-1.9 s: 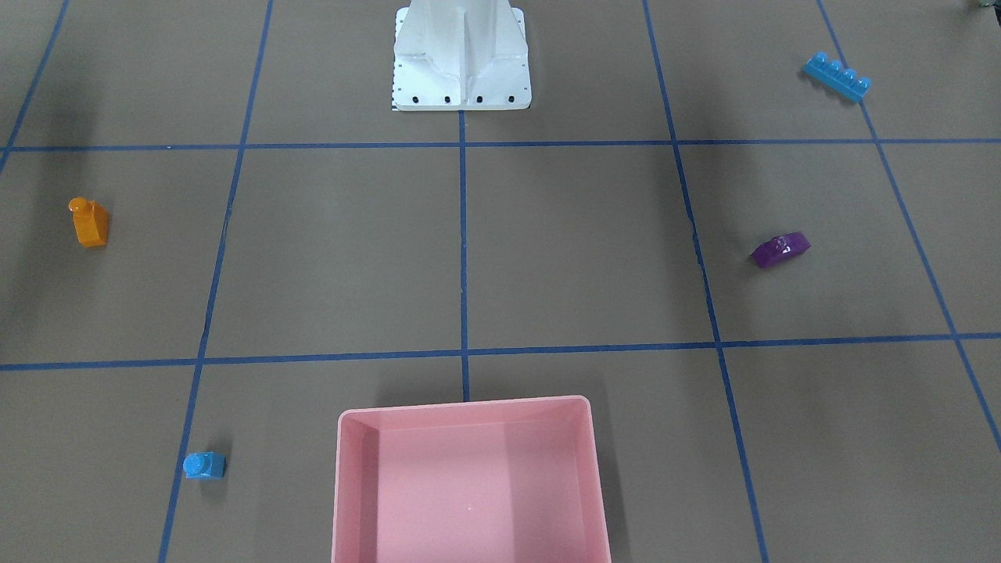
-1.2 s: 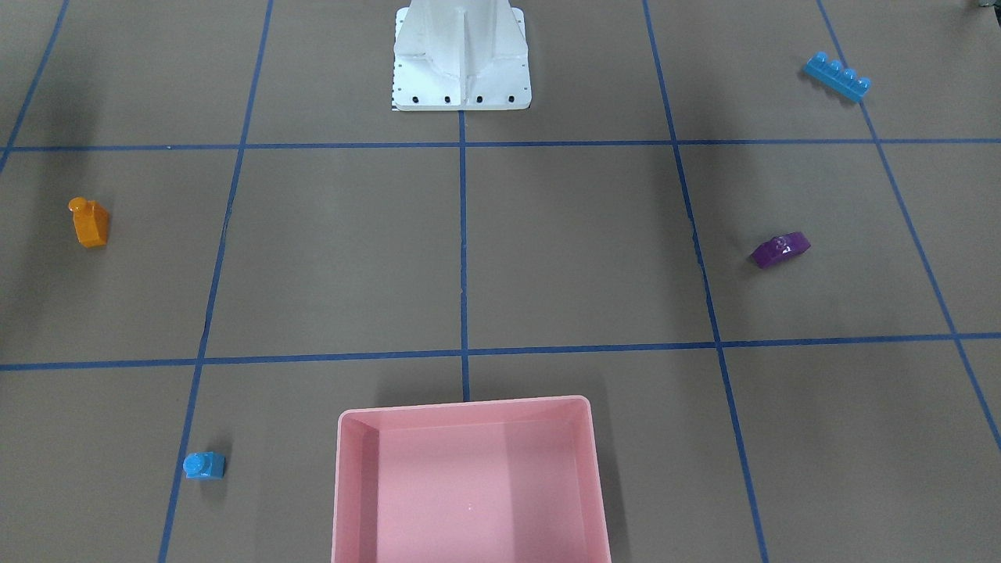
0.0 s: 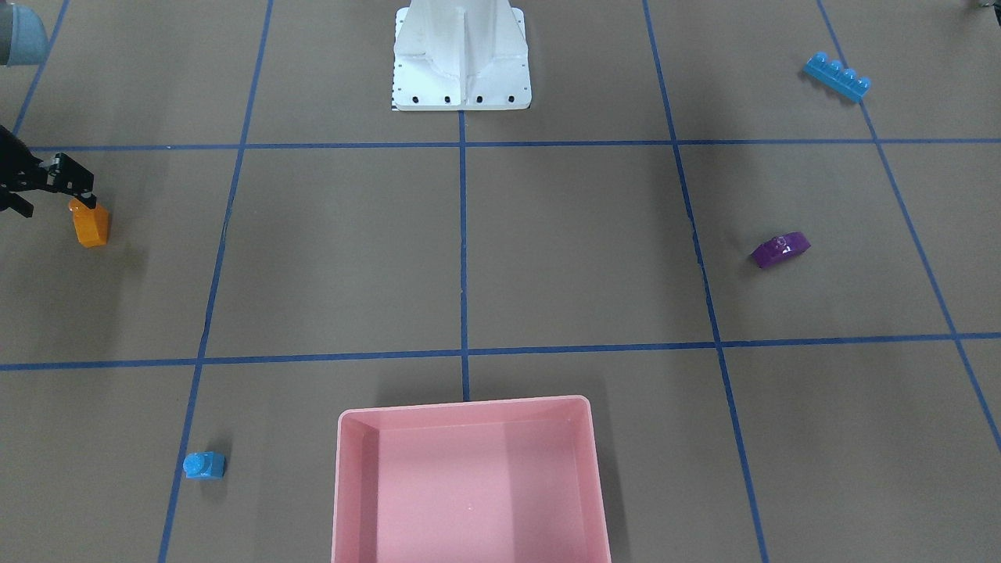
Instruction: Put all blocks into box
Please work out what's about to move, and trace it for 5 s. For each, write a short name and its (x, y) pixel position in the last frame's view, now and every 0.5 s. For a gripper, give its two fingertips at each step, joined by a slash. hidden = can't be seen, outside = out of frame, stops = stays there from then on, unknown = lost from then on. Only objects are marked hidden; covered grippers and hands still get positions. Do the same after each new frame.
orange block: (89, 222) (91, 224) (92, 226) (129, 277) (175, 341) (220, 405) (261, 476) (319, 489) (368, 493) (393, 479) (402, 474)
robot's left gripper: outside outside outside outside outside outside outside/(998, 171) outside/(998, 171) outside/(997, 172) outside/(996, 174) outside/(996, 200)
robot's right gripper: (81, 194)/(21, 200) (99, 202)/(42, 207) (92, 209)/(67, 211) (120, 237)/(98, 240) (179, 292)/(155, 294) (222, 381)/(194, 381) (262, 463)/(231, 463) (335, 489)/(307, 488) (365, 475)/(339, 475) (378, 478)/(322, 477) (356, 464)/(275, 459)

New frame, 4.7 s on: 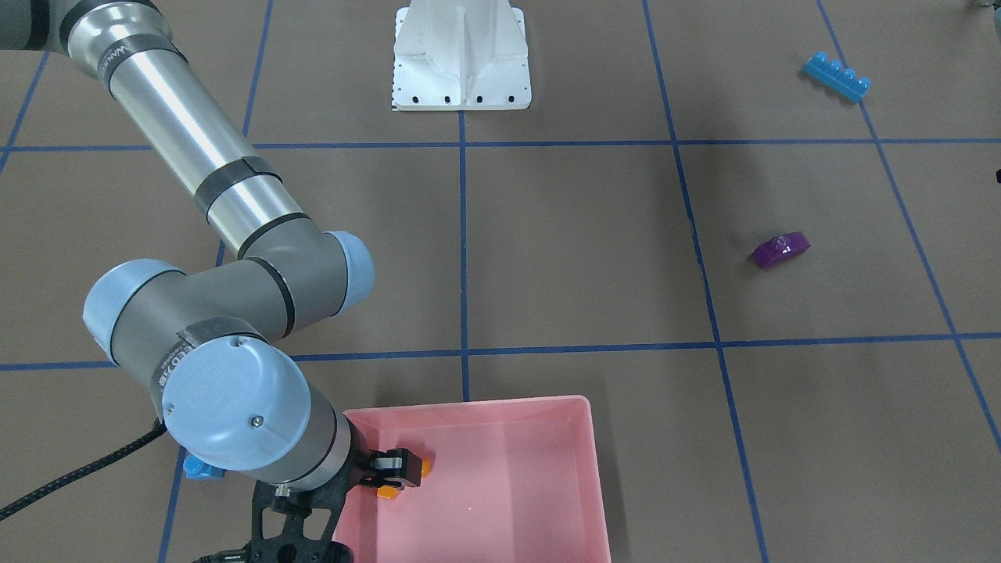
purple block: (780, 249) (780, 249) (780, 249) (780, 249) (780, 249) (762, 250) (730, 253) (698, 256) (651, 324) (600, 406) (565, 469)
robot's left gripper: outside/(998, 182) outside/(978, 207) (911, 249)/(857, 219) (826, 256)/(778, 225) (800, 257)/(757, 227) (781, 253)/(756, 235) (770, 246)/(753, 237) (710, 257)/(692, 254) (624, 299)/(603, 299) (569, 396)/(545, 403) (572, 474)/(547, 485)
robot's right gripper: (384, 477)/(308, 474) (316, 446)/(233, 442) (182, 358)/(99, 360) (111, 287)/(31, 293) (107, 283)/(27, 289) (108, 284)/(28, 289) (107, 285)/(28, 290) (110, 293)/(31, 298) (124, 325)/(44, 339) (134, 366)/(55, 383) (142, 395)/(62, 413)

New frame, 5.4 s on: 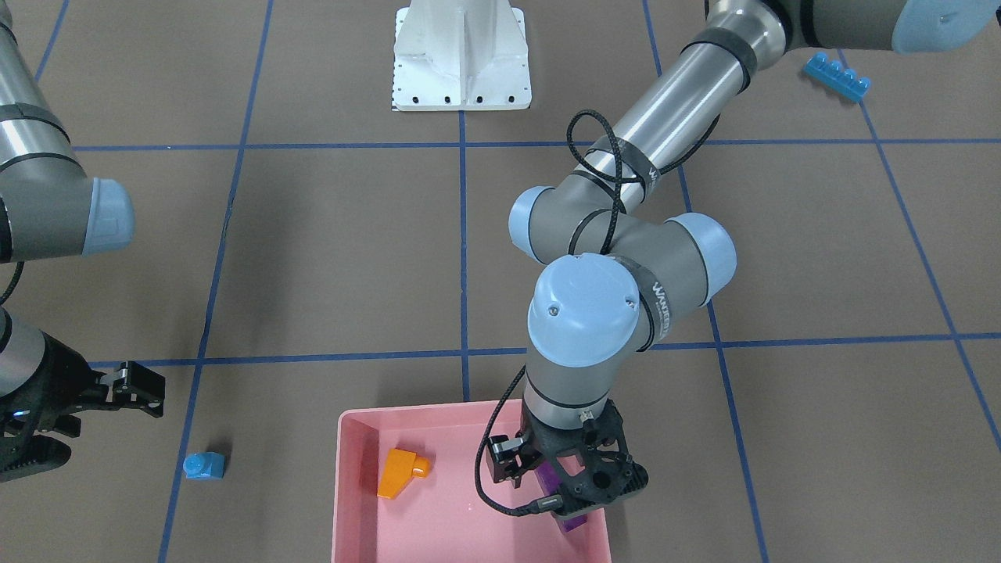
small blue block: (203, 464) (203, 464) (204, 467) (205, 469) (228, 487) (285, 523) (385, 512) (427, 524) (435, 541) stops
robot's left gripper: (572, 466)/(517, 484) (570, 417)/(502, 429) (567, 407)/(499, 416) (557, 401)/(490, 409) (552, 397)/(485, 404) (559, 391)/(493, 397) (618, 369)/(556, 363) (650, 359)/(590, 351) (713, 308)/(658, 298) (803, 232)/(750, 217) (890, 143)/(840, 134)
robot's right gripper: (141, 400)/(61, 418) (157, 430)/(79, 444) (212, 464)/(141, 474) (221, 460)/(174, 467) (216, 484)/(190, 485) (288, 523)/(261, 517) (377, 501)/(349, 495) (412, 465)/(341, 452) (366, 394)/(292, 387) (245, 307)/(169, 306) (182, 251)/(105, 253)

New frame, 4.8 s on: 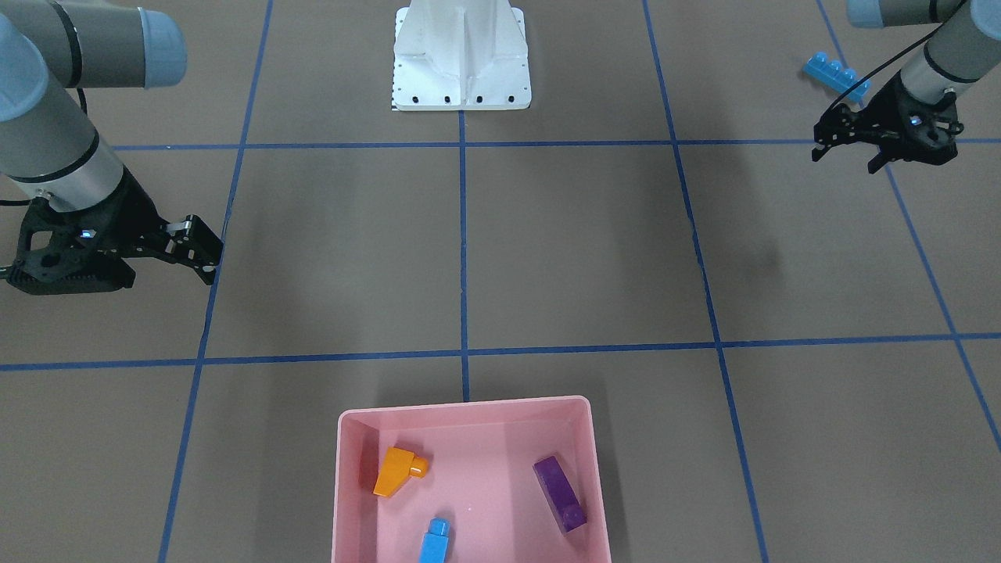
robot's left gripper: (864, 173)/(812, 161) (922, 103)/(879, 100) (924, 74)/(894, 83) (902, 79)/(871, 89) (881, 81)/(846, 88) (881, 81)/(848, 84) (873, 82)/(846, 84) (869, 83)/(842, 84) (863, 83)/(835, 84) stops
robot's right gripper: (199, 268)/(123, 270) (165, 232)/(89, 235) (161, 229)/(84, 232) stops

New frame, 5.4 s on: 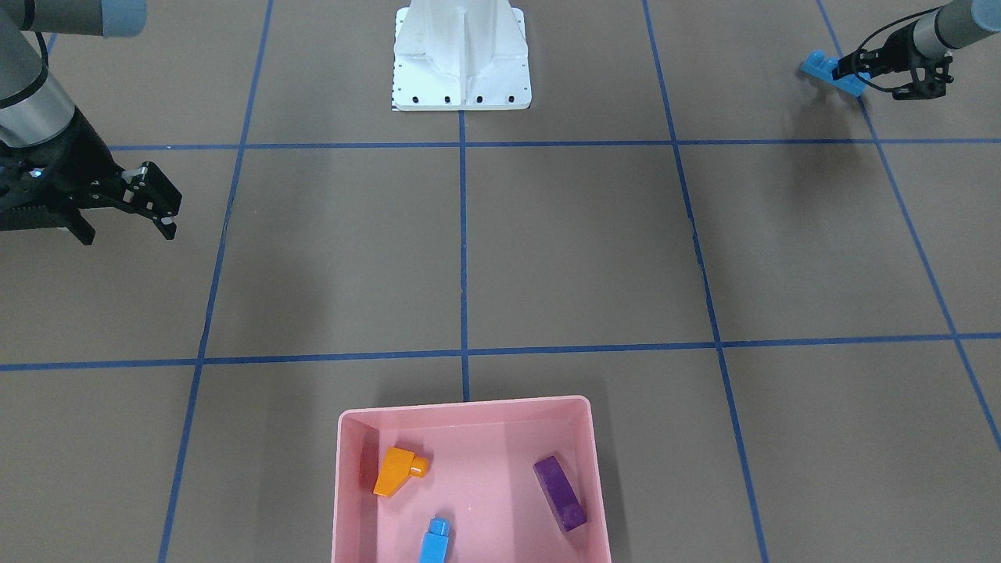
long blue block: (834, 72) (825, 62) (816, 52) (791, 65) (746, 103) (675, 167) (605, 232) (563, 340) (524, 451) (515, 474) (506, 498)
robot's left gripper: (860, 78)/(829, 79) (851, 80)/(832, 80) (834, 72)/(820, 71) (792, 68)/(779, 64) (753, 120)/(742, 113) (700, 173)/(686, 166) (619, 247)/(599, 245) (544, 389)/(520, 396) (539, 458)/(516, 472) (521, 413)/(457, 438) (601, 357)/(539, 361)
robot's right gripper: (159, 222)/(82, 225) (159, 222)/(81, 226) (153, 222)/(76, 225) (106, 213)/(27, 218) (17, 172)/outside outside outside outside outside outside outside

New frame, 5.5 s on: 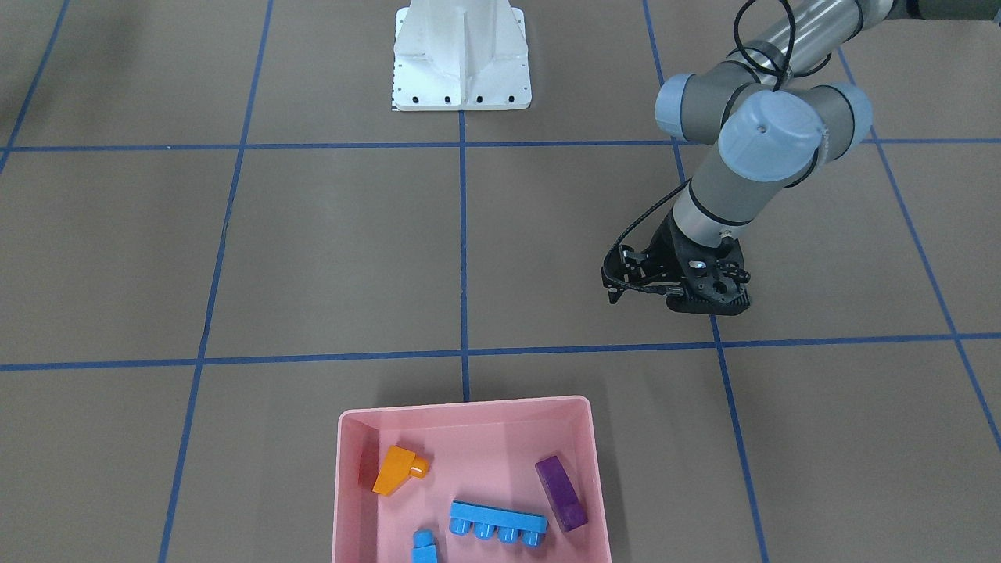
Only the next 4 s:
robot's left gripper: (668, 307)/(610, 302) (673, 292)/(614, 286) (671, 283)/(612, 276) (672, 273)/(612, 265) (676, 269)/(615, 261) (711, 250)/(651, 241) (810, 240)/(746, 225) (936, 228)/(868, 209) outside/(954, 195)
robot's right gripper: outside outside outside outside outside outside outside outside (69, 302)/(39, 302)

